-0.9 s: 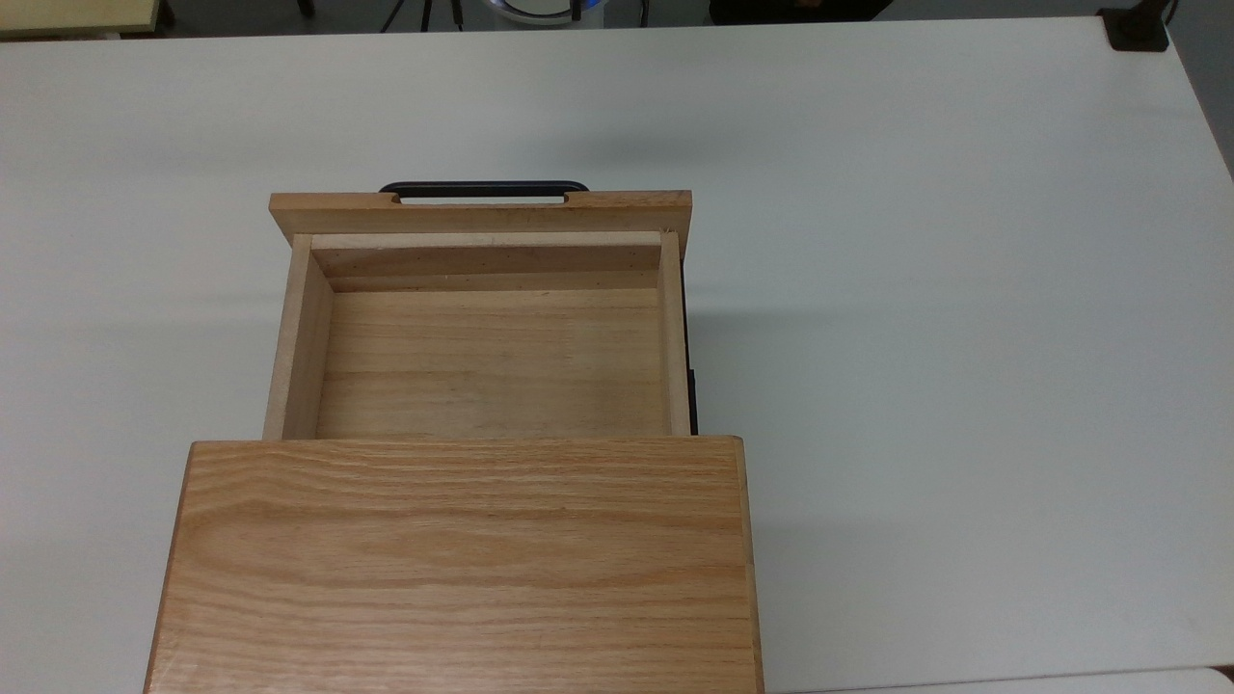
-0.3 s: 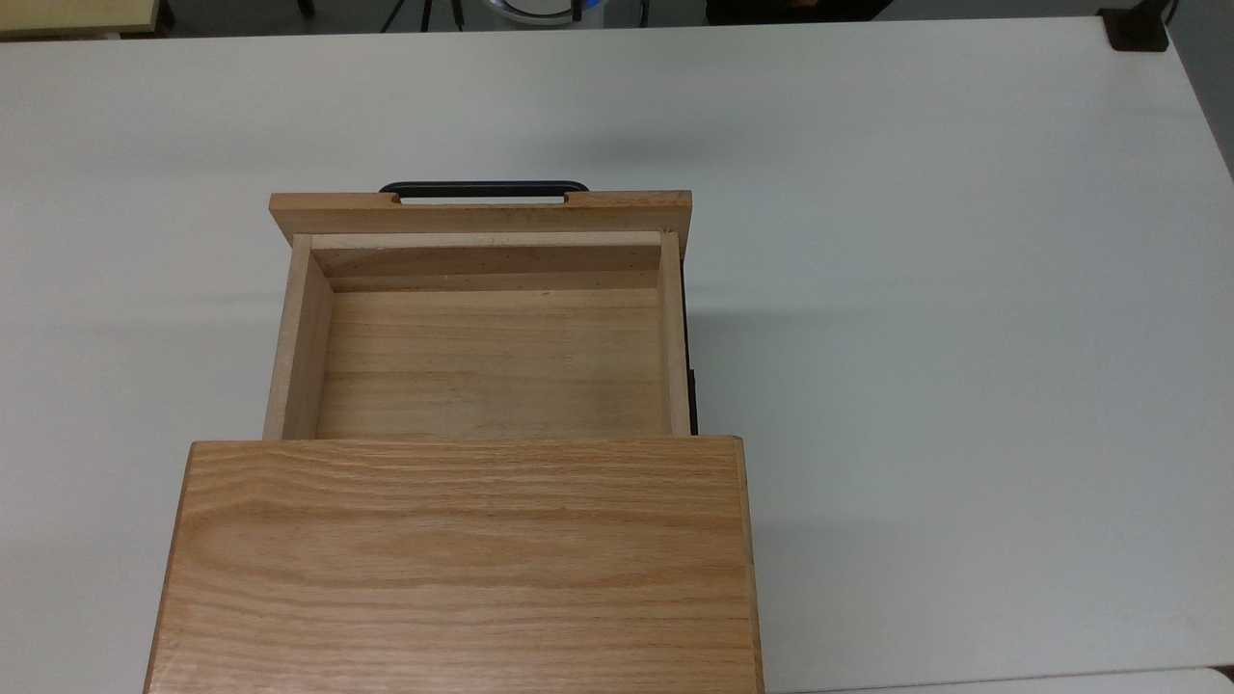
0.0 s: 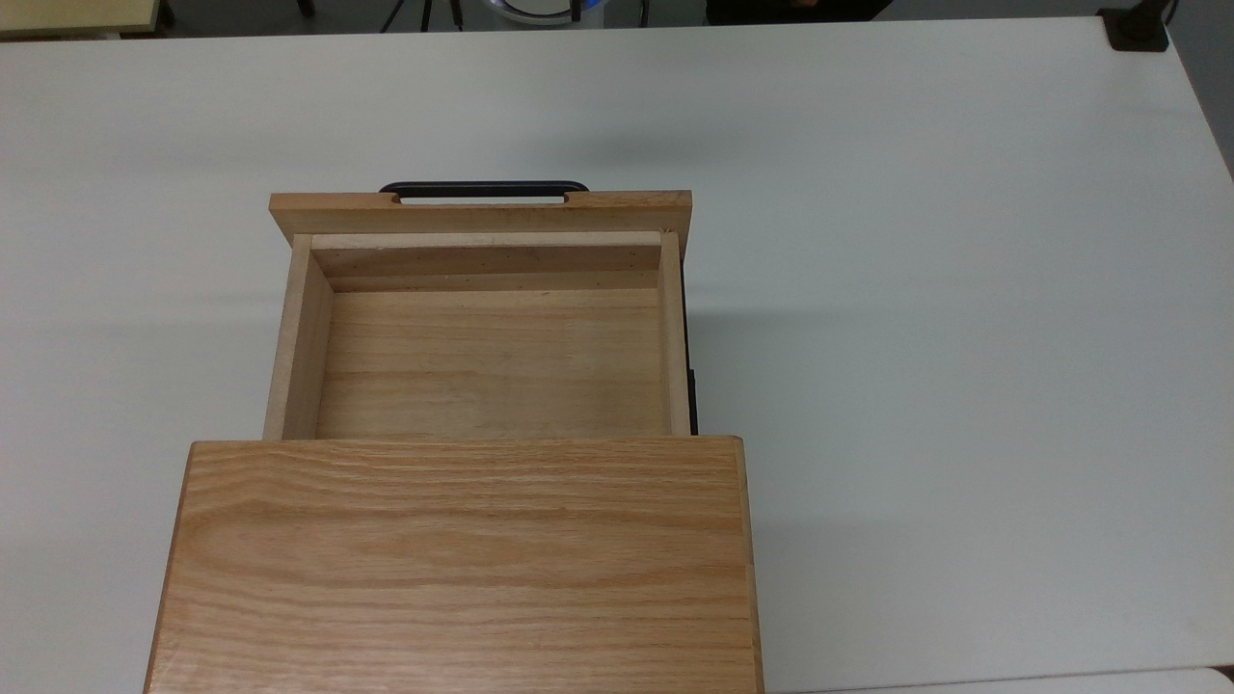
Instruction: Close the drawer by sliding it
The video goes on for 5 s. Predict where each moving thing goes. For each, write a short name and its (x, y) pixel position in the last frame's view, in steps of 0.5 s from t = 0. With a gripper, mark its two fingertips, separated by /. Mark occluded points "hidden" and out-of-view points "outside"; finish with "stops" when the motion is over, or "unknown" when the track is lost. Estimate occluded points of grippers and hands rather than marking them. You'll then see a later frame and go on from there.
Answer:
wooden drawer with black handle: (482, 360) (482, 360) (482, 360) (482, 360) (482, 360) (482, 360) (480, 398) (474, 496) (471, 597) (469, 615) (469, 615)
black two-finger gripper: (457, 12)/(577, 19) (448, 31)/(566, 37) (444, 34)/(563, 42) (477, 50)/(533, 53) (501, 71)/(511, 71) (495, 159)/(505, 159) (482, 251)/(491, 251) (469, 344)/(478, 344) (470, 434)/(482, 434) (470, 447)/(482, 447) (469, 330)/(480, 330)

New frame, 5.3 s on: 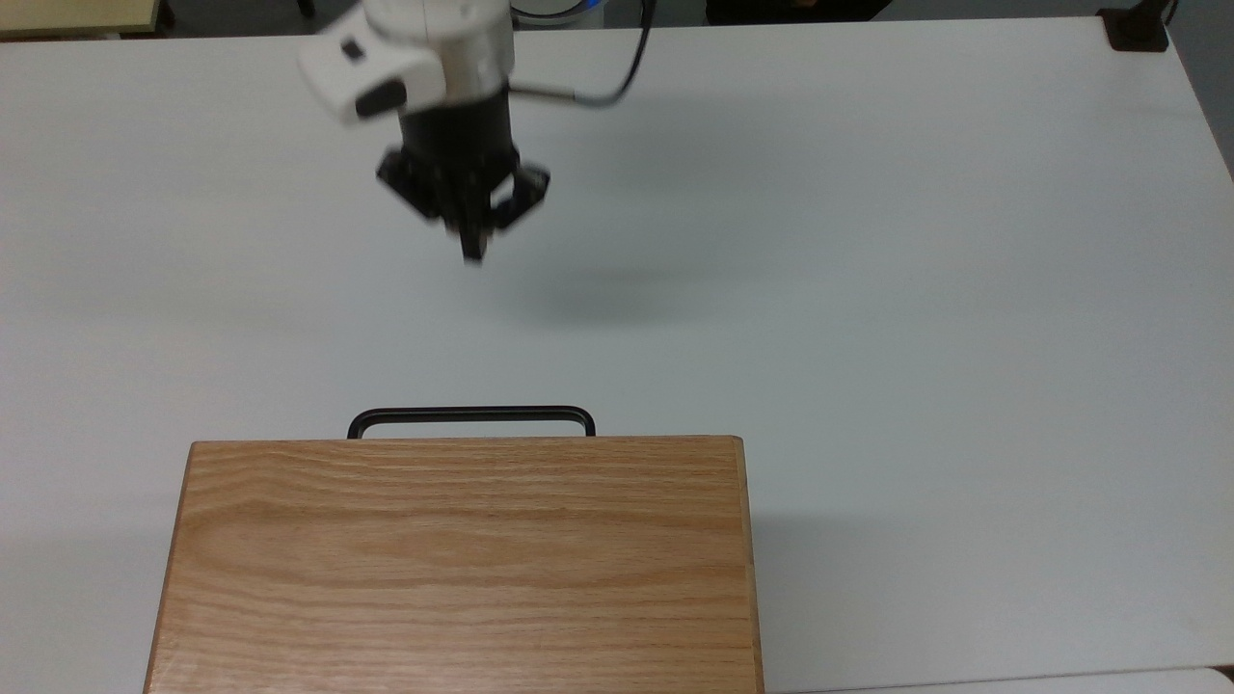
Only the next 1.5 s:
black two-finger gripper: (469, 260)/(478, 260) (472, 86)/(486, 89) (440, 47)/(520, 54) (418, 31)/(534, 42)

